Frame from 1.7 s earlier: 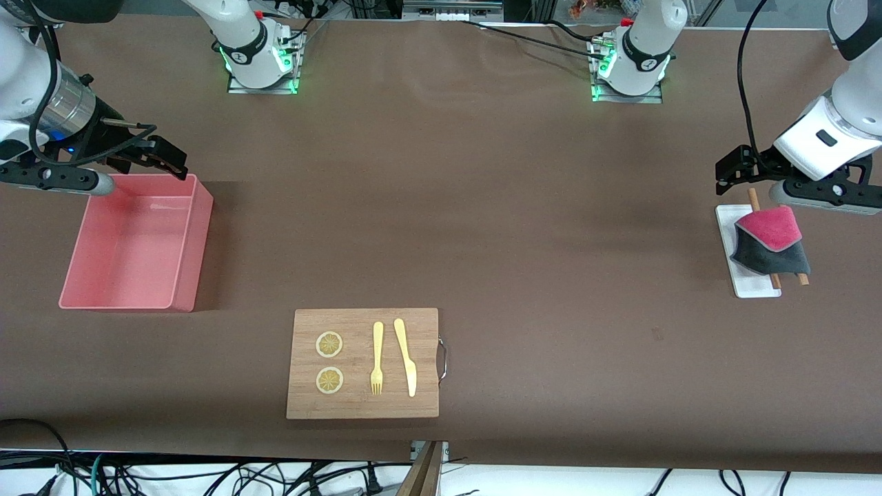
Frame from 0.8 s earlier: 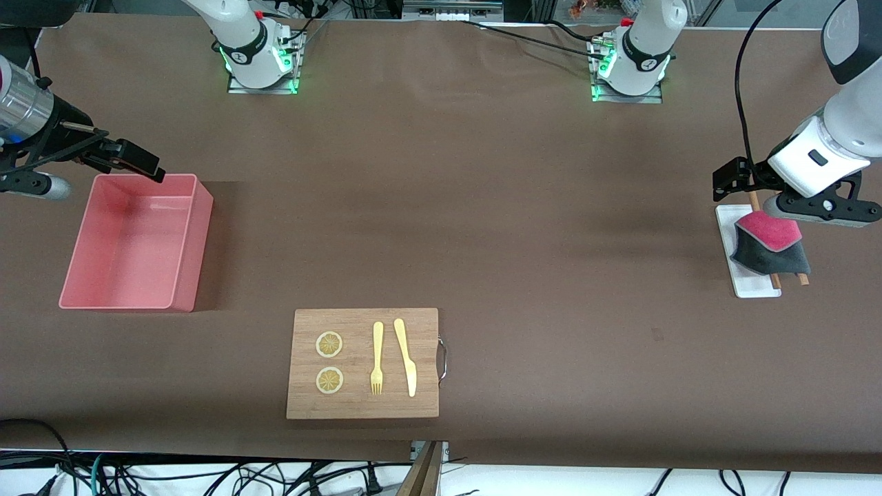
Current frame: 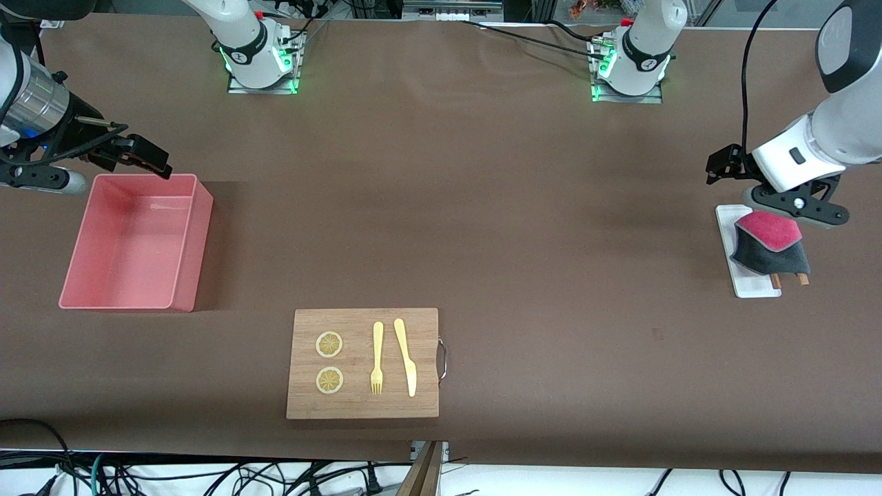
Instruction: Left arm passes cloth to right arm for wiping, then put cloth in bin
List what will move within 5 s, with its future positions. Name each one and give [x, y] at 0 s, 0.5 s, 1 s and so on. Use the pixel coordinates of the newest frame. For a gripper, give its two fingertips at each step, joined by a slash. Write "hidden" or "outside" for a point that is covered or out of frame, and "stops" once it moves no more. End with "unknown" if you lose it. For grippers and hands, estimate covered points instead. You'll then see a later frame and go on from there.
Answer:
pink and grey cloth: [770, 240] [770, 240] [770, 240] [770, 240] [770, 240] [770, 240] [770, 240] [769, 241] [761, 246] [732, 246] [650, 227]
robot's left gripper: [711, 179]/[762, 194] [729, 178]/[769, 210] [765, 220]/[783, 260] [767, 234]/[776, 263] [776, 241]/[778, 254] [774, 243]/[777, 259] [777, 245]/[781, 261] [778, 252]/[778, 252] [774, 242]/[774, 243] [768, 222]/[768, 223] [699, 194]/[699, 194]
robot's right gripper: [116, 167]/[167, 174] [116, 167]/[166, 174] [115, 167]/[165, 174] [115, 167]/[165, 174] [115, 167]/[165, 174] [115, 167]/[165, 174] [115, 167]/[165, 174] [115, 167]/[165, 174] [114, 167]/[165, 174] [114, 167]/[164, 175] [96, 158]/[149, 166]

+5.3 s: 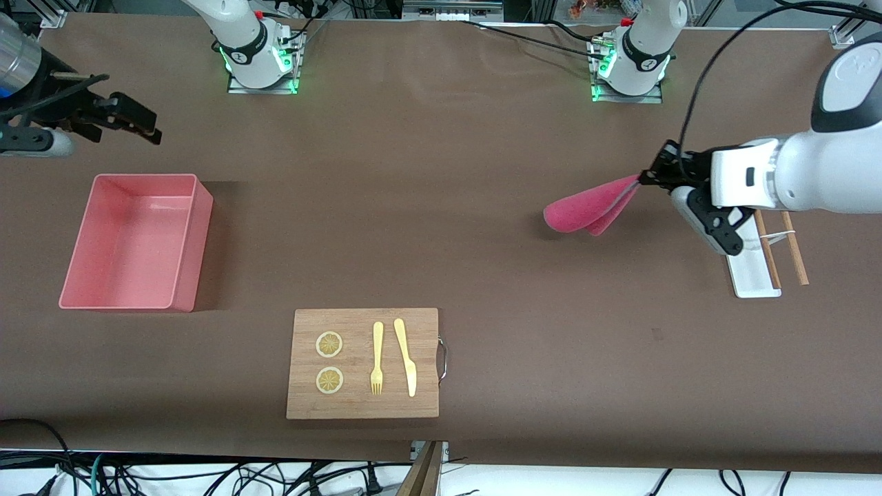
pink and grey cloth: [591, 208] [513, 213] [418, 207] [389, 191] [379, 182] [392, 183] [402, 183] [401, 183] [381, 184] [332, 188] [284, 213]
robot's left gripper: [638, 175]/[639, 176] [520, 159]/[521, 159] [420, 139]/[420, 139] [381, 118]/[382, 118] [371, 114]/[371, 114] [371, 114]/[372, 114] [371, 114]/[372, 114] [371, 115]/[372, 115] [370, 114]/[373, 117] [369, 105]/[394, 126] [435, 156]/[474, 177]
robot's right gripper: [104, 138]/[159, 138] [164, 144]/[200, 101] [269, 170]/[281, 116] [318, 201]/[323, 144] [348, 225]/[357, 169] [368, 240]/[380, 186] [394, 239]/[405, 187] [398, 234]/[406, 198] [396, 223]/[396, 220] [355, 223]/[355, 221] [263, 225]/[263, 224]

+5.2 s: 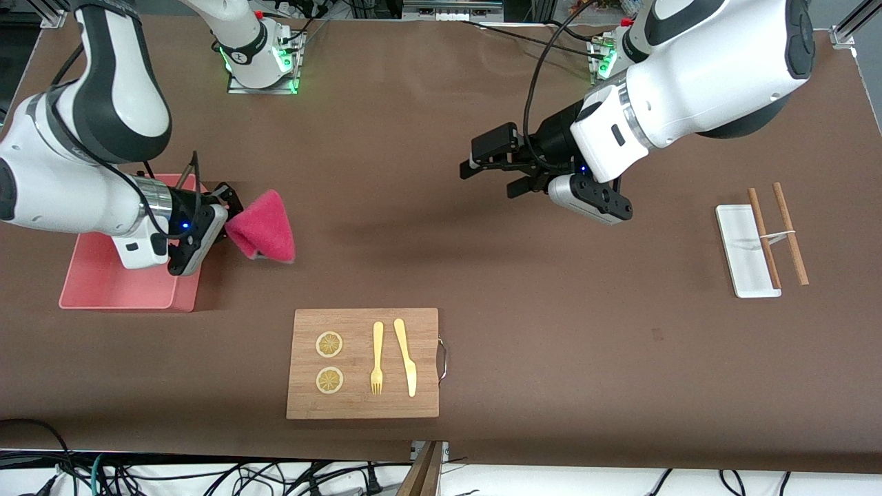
pink and grey cloth: [263, 229] [227, 243] [237, 249] [247, 256] [277, 256] [316, 251] [350, 246] [314, 251] [280, 255] [246, 257] [211, 259]
robot's left gripper: [465, 173]/[508, 190] [582, 208]/[633, 217] [663, 204]/[721, 212] [718, 217]/[770, 220] [715, 177]/[768, 181] [709, 169]/[762, 173] [707, 169]/[760, 174] [696, 167]/[749, 173] [691, 166]/[744, 173] [691, 169]/[745, 176] [696, 171]/[751, 178]
robot's right gripper: [247, 223]/[249, 222] [219, 225]/[221, 224] [231, 237]/[232, 237] [245, 245]/[246, 245] [282, 244]/[283, 244] [333, 236]/[334, 236] [355, 234]/[356, 235] [317, 239]/[318, 240] [277, 245]/[279, 245] [224, 246]/[226, 246] [202, 251]/[203, 251]

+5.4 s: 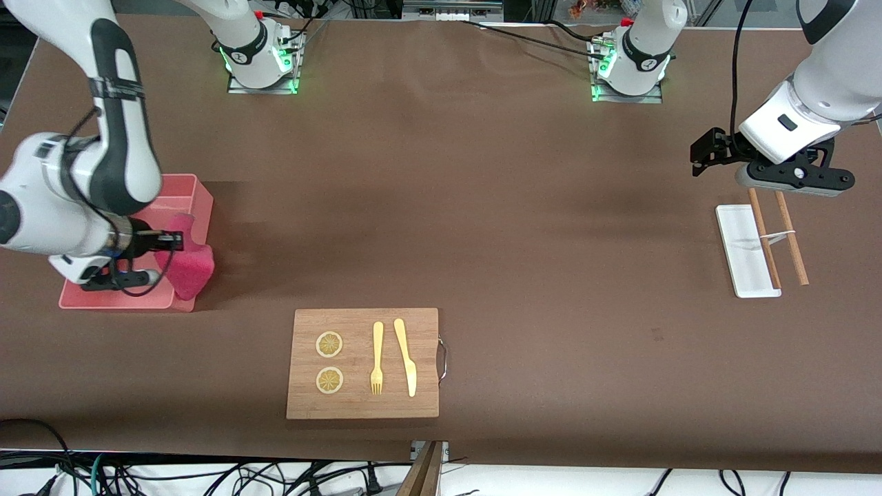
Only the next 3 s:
pink and grey cloth: [186, 260] [158, 247] [129, 233] [139, 239] [165, 251] stops
robot's right gripper: [179, 246]/[181, 246] [120, 229]/[121, 228] [105, 211]/[107, 211] [133, 217]/[135, 217] [120, 219]/[145, 216] [104, 214]/[148, 210] [81, 174]/[130, 169]

